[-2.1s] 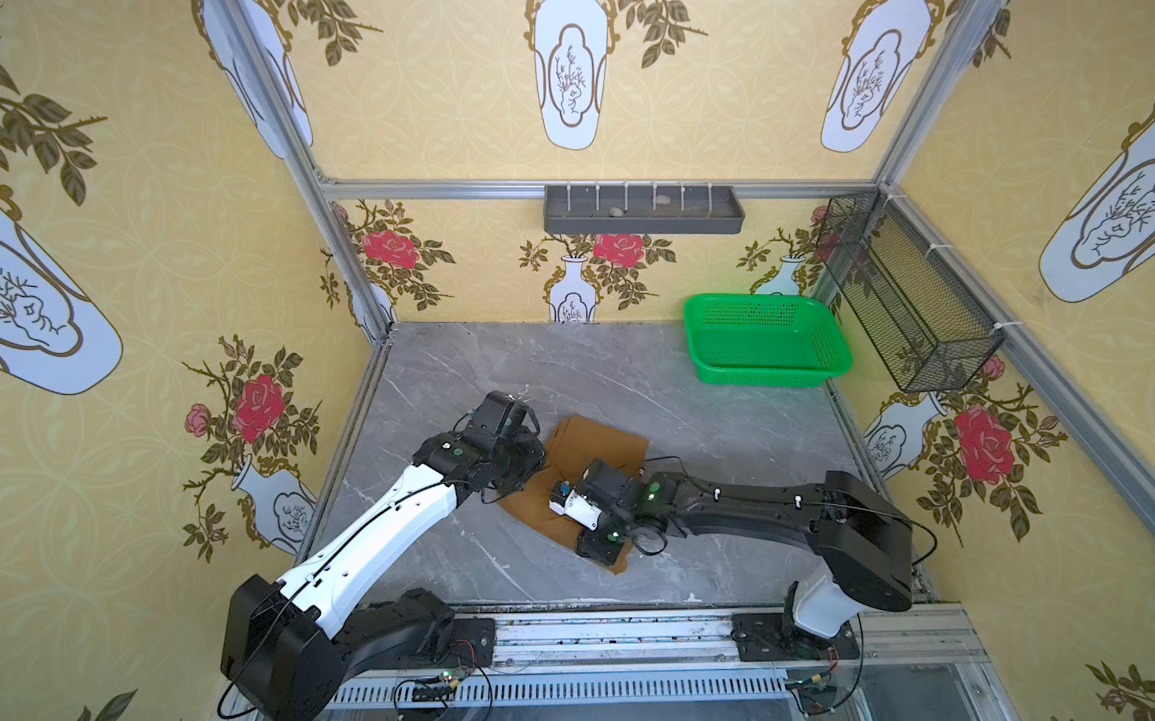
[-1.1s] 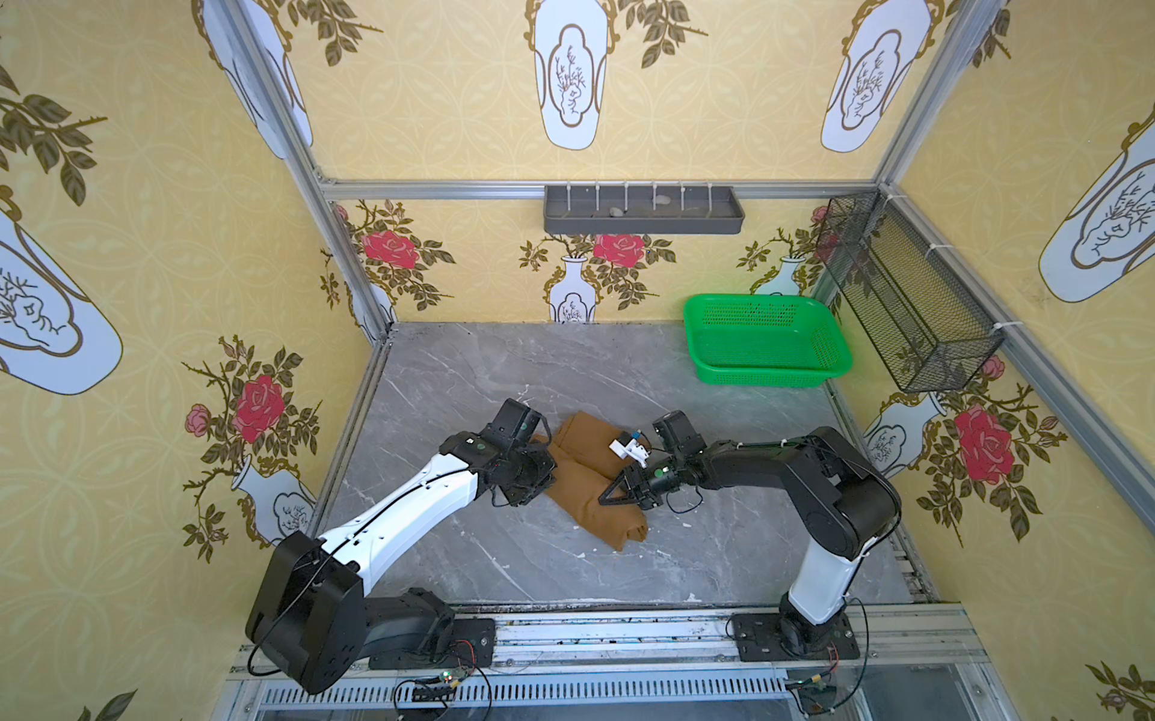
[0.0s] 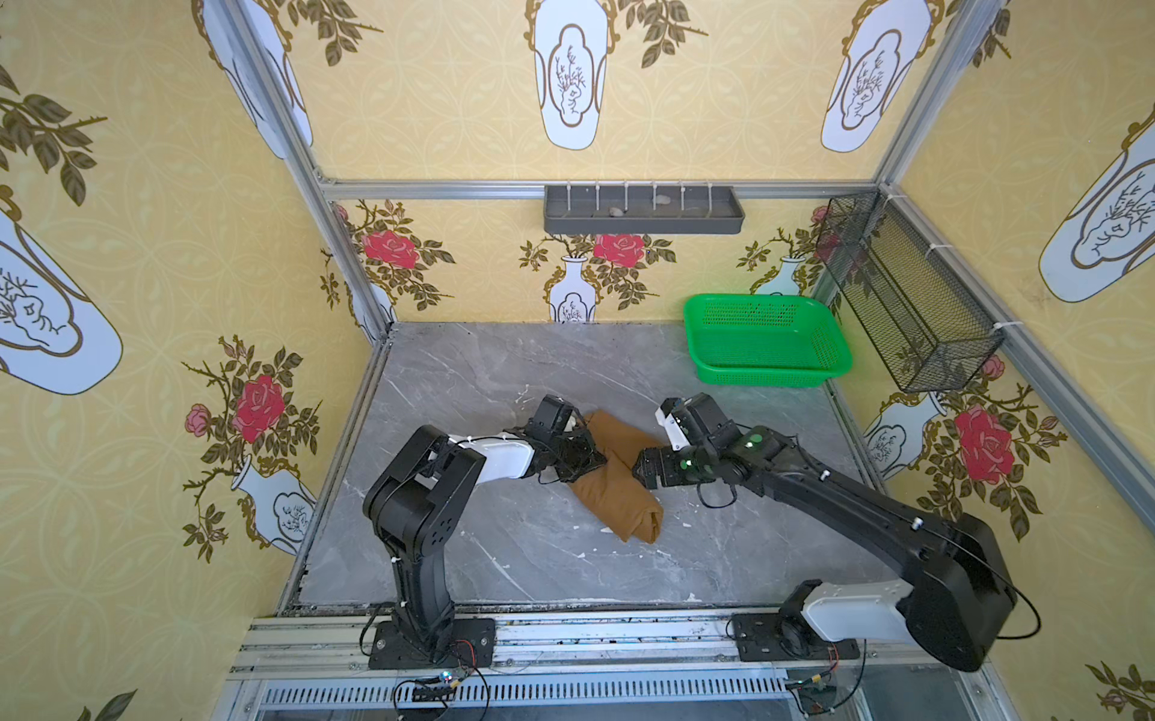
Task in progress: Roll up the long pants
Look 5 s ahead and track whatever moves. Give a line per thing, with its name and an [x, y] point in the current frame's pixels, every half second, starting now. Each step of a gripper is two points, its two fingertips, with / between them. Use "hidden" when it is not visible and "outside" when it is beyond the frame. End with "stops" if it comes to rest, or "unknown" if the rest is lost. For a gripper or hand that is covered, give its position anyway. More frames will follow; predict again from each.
brown long pants: [619, 472] [619, 472] [618, 472] [605, 476] [550, 503] [533, 514] [527, 514] [526, 514] [523, 512] [526, 507] [532, 503]
left gripper: [594, 470]/[605, 458] [596, 470]/[606, 458] [592, 472]/[604, 459] [579, 474]/[592, 461] [530, 480]/[548, 469] [502, 501]/[523, 490] [470, 536]/[487, 525] [476, 529]/[492, 520] [478, 525]/[496, 516] [486, 520]/[504, 511] [491, 519]/[511, 510]
right gripper: [639, 483]/[635, 465] [554, 561]/[559, 543] [546, 545]/[554, 530] [545, 528]/[554, 514] [547, 527]/[556, 515] [539, 531]/[546, 521] [526, 530]/[534, 519] [524, 530]/[532, 519] [523, 526]/[531, 516] [532, 520]/[538, 504] [554, 510]/[556, 490]

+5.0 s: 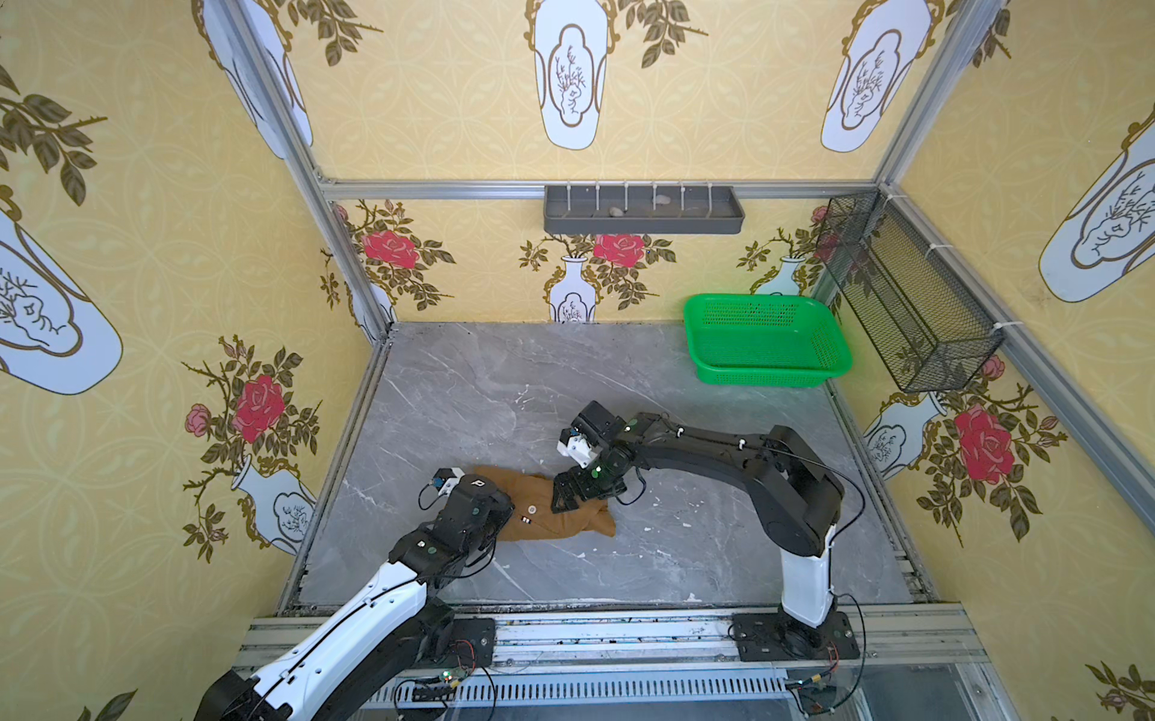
brown long pants: [532, 503] [532, 501] [528, 501] [515, 503] [508, 503] [500, 501] [535, 471] [599, 424] [649, 385] [679, 358] [709, 330]
left gripper: [491, 519]/[511, 510] [489, 521]/[508, 512] [482, 524]/[498, 515] [481, 527]/[499, 518] [481, 525]/[499, 514] [475, 525]/[494, 515] [467, 535]/[487, 526] [459, 550]/[480, 540] [458, 555]/[480, 544] [467, 547]/[489, 535] [476, 539]/[498, 526]
right gripper: [554, 510]/[556, 490] [565, 515]/[565, 493] [551, 539]/[548, 510] [544, 531]/[537, 501] [536, 527]/[530, 495] [529, 521]/[523, 490] [556, 492]/[550, 463] [603, 450]/[600, 422] [644, 415]/[643, 387] [676, 390]/[677, 360] [707, 364]/[711, 333]

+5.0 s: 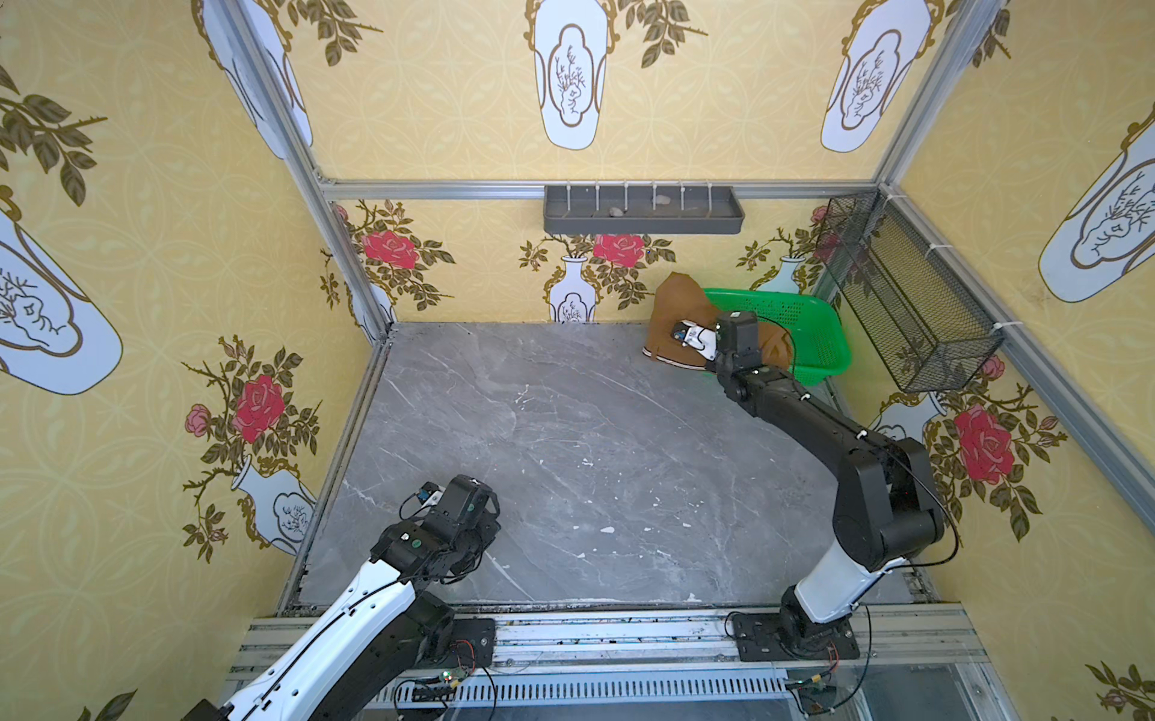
brown long pants: [709, 330] [728, 311] [749, 300] [764, 322] [721, 355] [689, 375] [680, 375] [671, 375] [673, 335] [665, 334] [645, 377]
green plastic basket: [767, 335] [769, 335] [771, 335] [766, 335] [735, 346] [680, 368] [675, 368] [671, 368] [670, 369] [662, 371] [650, 374]
left gripper: [476, 539]/[498, 526] [477, 541]/[499, 528] [479, 543]/[501, 531] [483, 545]/[505, 532] [487, 539]/[509, 525] [484, 540]/[506, 528] [480, 546]/[501, 534] [475, 551]/[496, 540] [472, 556]/[493, 545] stops
right gripper: [707, 364]/[711, 333] [720, 347]/[725, 318] [736, 337]/[742, 310] [751, 357]/[757, 331] [722, 390]/[726, 363] [694, 407]/[695, 378] [689, 403]/[690, 374] [684, 400]/[684, 371] [684, 369]/[689, 340] [679, 368]/[683, 339] [667, 398]/[666, 369]

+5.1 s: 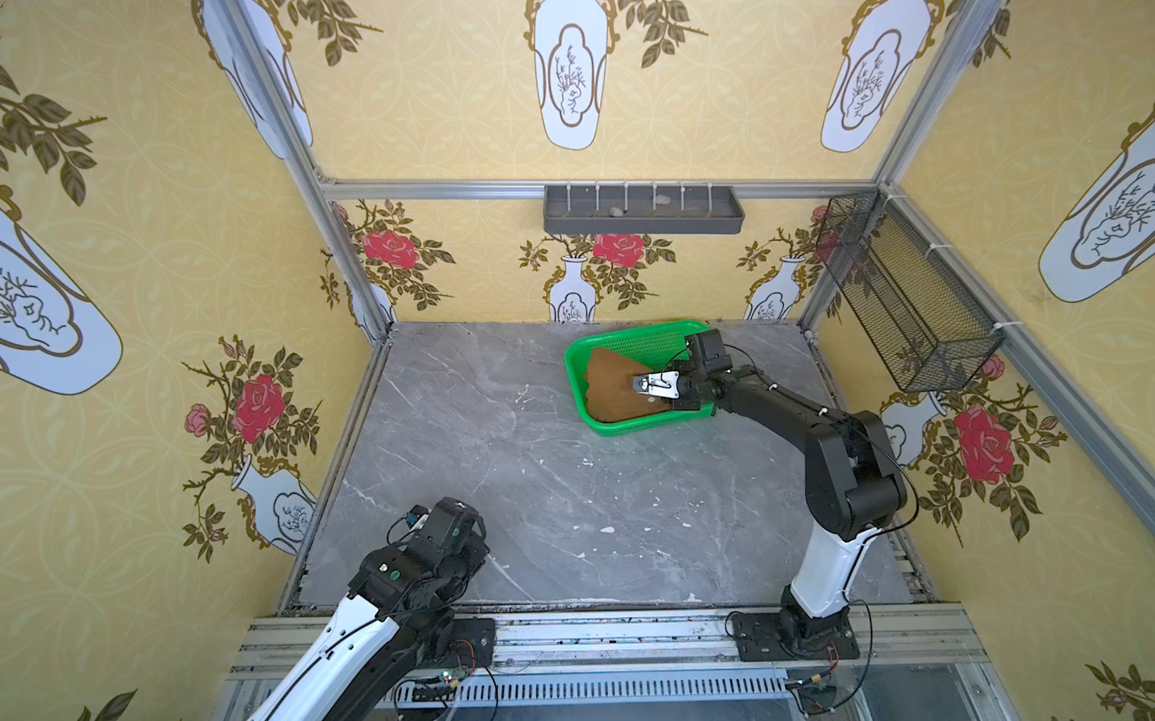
brown long pants: [641, 386] [652, 359] [646, 362] [646, 386] [648, 370] [649, 354] [641, 371] [624, 409] [624, 407] [653, 389] [661, 378]
green plastic basket: [648, 375] [648, 377] [648, 377] [648, 377] [647, 376] [646, 375] [643, 379] [630, 404] [630, 406] [655, 391] [665, 381]
right gripper: [664, 404]/[662, 375] [671, 386]/[673, 357] [662, 393]/[664, 362] [668, 407]/[666, 377] [665, 398]/[666, 368] [663, 389]/[666, 359] [662, 402]/[662, 371] [655, 425]/[650, 400] [650, 433]/[650, 409] [671, 416]/[671, 395] [675, 403]/[679, 384]

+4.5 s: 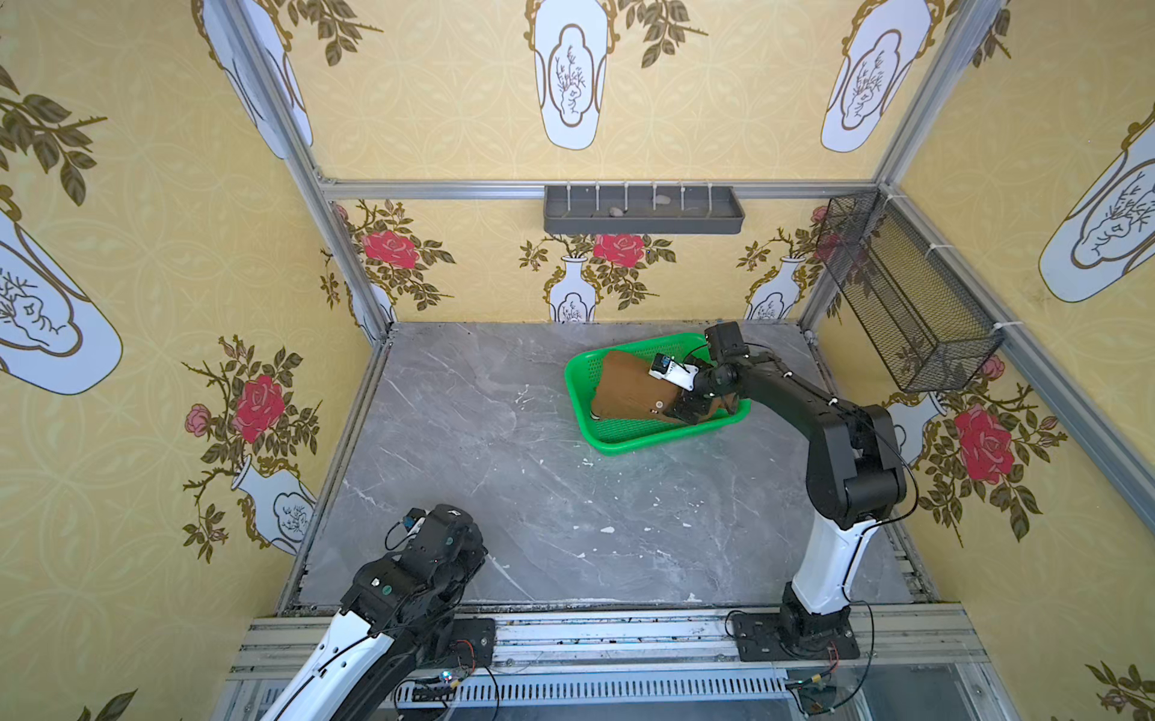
green plastic basket: [655, 391] [665, 381] [669, 379] [670, 385] stops
left gripper: [462, 562]/[484, 552] [463, 562]/[485, 552] [520, 470]/[536, 457] [610, 376]/[621, 365] [648, 391]/[660, 381] [657, 401]/[670, 390] [644, 394]/[659, 379] [579, 395]/[608, 378] [464, 437]/[526, 430] [413, 453]/[487, 450] [405, 451]/[472, 448]
right gripper: [671, 416]/[671, 395] [675, 403]/[679, 384] [674, 402]/[679, 384] [673, 410]/[680, 392] [681, 413]/[683, 395] [699, 409]/[683, 386] [716, 419]/[698, 381] [730, 446]/[731, 412] [751, 443]/[795, 438] [765, 443]/[827, 452] [768, 440]/[830, 452]

